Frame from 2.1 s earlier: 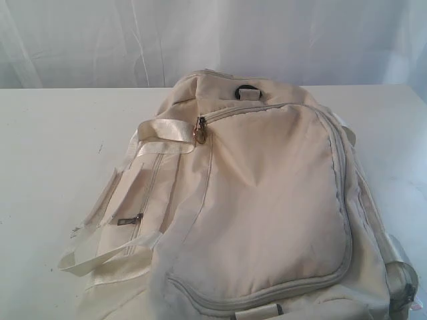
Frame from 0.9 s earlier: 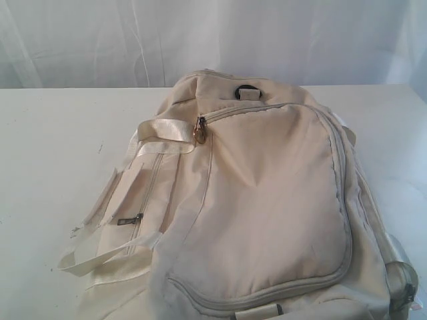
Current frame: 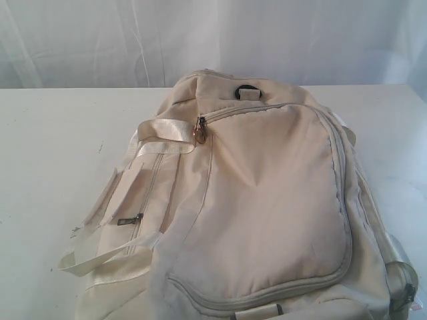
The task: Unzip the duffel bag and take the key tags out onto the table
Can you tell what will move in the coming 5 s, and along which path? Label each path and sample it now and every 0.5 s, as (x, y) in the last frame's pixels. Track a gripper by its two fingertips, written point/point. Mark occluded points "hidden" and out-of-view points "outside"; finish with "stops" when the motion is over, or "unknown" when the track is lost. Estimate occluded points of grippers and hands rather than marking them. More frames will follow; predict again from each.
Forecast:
beige duffel bag: (244, 217) (244, 217) (244, 217) (244, 217) (244, 217) (244, 217) (241, 217) (235, 217) (213, 216) (197, 217) (190, 219)
robot's left gripper: outside outside outside outside (25, 225)/(26, 229) (174, 279)/(185, 312) (191, 236)/outside (182, 310)/outside (92, 247)/(95, 256) (8, 245)/(12, 253) outside/(1, 275)

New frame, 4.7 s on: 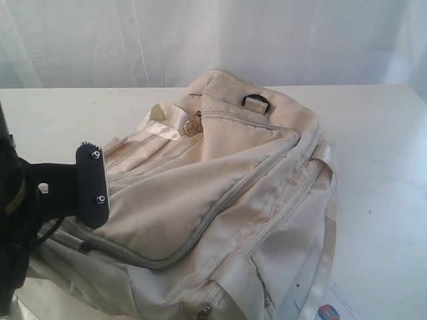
beige duffel bag: (191, 217) (190, 220) (189, 221) (189, 221) (195, 219) (190, 223) (189, 225) (188, 226) (186, 226) (187, 224) (191, 222)
robot's left gripper: outside (9, 269)/(14, 278) (27, 272)/(32, 280) (30, 278)/(36, 286) outside outside outside outside outside/(2, 255) outside outside
robot's right gripper: outside outside (391, 89)/(391, 89) (282, 110)/(311, 100) (340, 140)/(346, 139) (355, 204)/(362, 204) (348, 227)/(357, 227) (325, 120)/(371, 120) (286, 128)/(323, 131) (303, 136)/(307, 137) (352, 151)/(357, 151)

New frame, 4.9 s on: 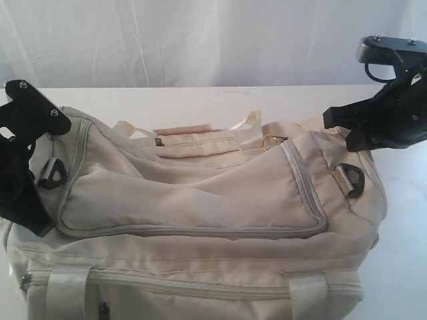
beige duffel bag: (191, 222) (191, 222) (190, 223) (190, 222) (190, 222) (190, 221) (189, 220) (189, 221) (185, 218) (182, 216) (181, 218)
robot's left gripper: outside outside outside outside outside outside outside/(13, 85) outside/(36, 129) (8, 124)/(11, 125) outside outside
robot's right gripper: (349, 146)/(354, 146) (343, 142)/(369, 143) (248, 83)/(285, 82) (233, 136)/(264, 137) (245, 137)/(246, 137) (251, 84)/(252, 84) (252, 97)/(252, 97) (253, 102)/(253, 102) (254, 97)/(254, 97) (258, 68)/(261, 69) (254, 75)/(292, 70)

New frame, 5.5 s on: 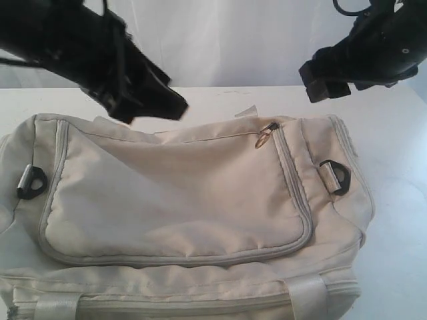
robot's left gripper: (66, 54)/(101, 76) (171, 80)/(206, 108) (171, 83)/(204, 104) (178, 90)/(206, 107) (194, 101)/(197, 103) (196, 79)/(200, 81) (207, 103)/(211, 105) (212, 112)/(215, 114) (217, 122)/(221, 125) (226, 140)/(230, 142) (244, 167)/(248, 170)
robot's right gripper: (307, 97)/(351, 86) (328, 122)/(367, 120) (324, 132)/(361, 132) (323, 132)/(361, 132) (323, 131)/(361, 131) (322, 128)/(360, 128) (306, 121)/(342, 121) (294, 135)/(327, 136) (308, 139)/(310, 139) stops

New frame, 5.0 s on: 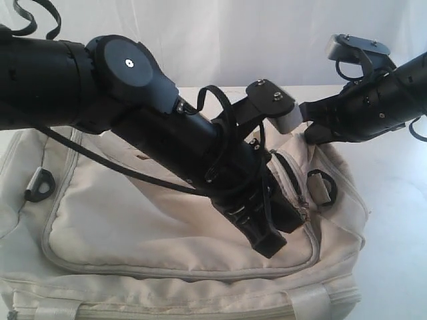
robot's left gripper: (244, 167)/(248, 170) (256, 195)/(260, 198) (262, 234)/(265, 238) (210, 251)/(213, 255) (140, 255)/(143, 260) (74, 285)/(77, 290) outside outside outside outside outside
robot's right gripper: (305, 138)/(307, 138) (305, 140)/(307, 140) (315, 136)/(317, 136) (316, 135)/(317, 135) (316, 134)/(317, 134) (317, 134)/(318, 134) (319, 135)/(320, 135) (319, 135)/(320, 135) (318, 134)/(323, 134) (322, 87)/(359, 83) (253, 136)/(282, 116)

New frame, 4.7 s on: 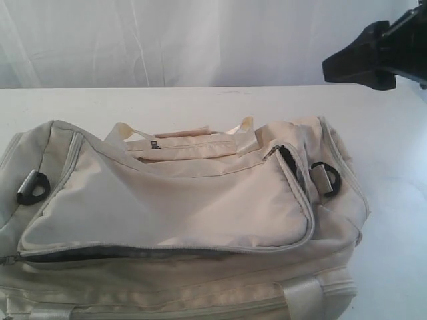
robot's left gripper: outside outside outside outside outside outside outside outside outside outside outside/(3, 106)
robot's right gripper: (317, 71)/(353, 65) (230, 209)/(254, 172) (143, 300)/(156, 233) (131, 299)/(138, 261) (143, 286)/(143, 283) (145, 288)/(145, 285) (145, 291)/(146, 287) (145, 291)/(146, 288) (146, 289)/(146, 286) (151, 297)/(152, 293) (155, 303)/(156, 300)

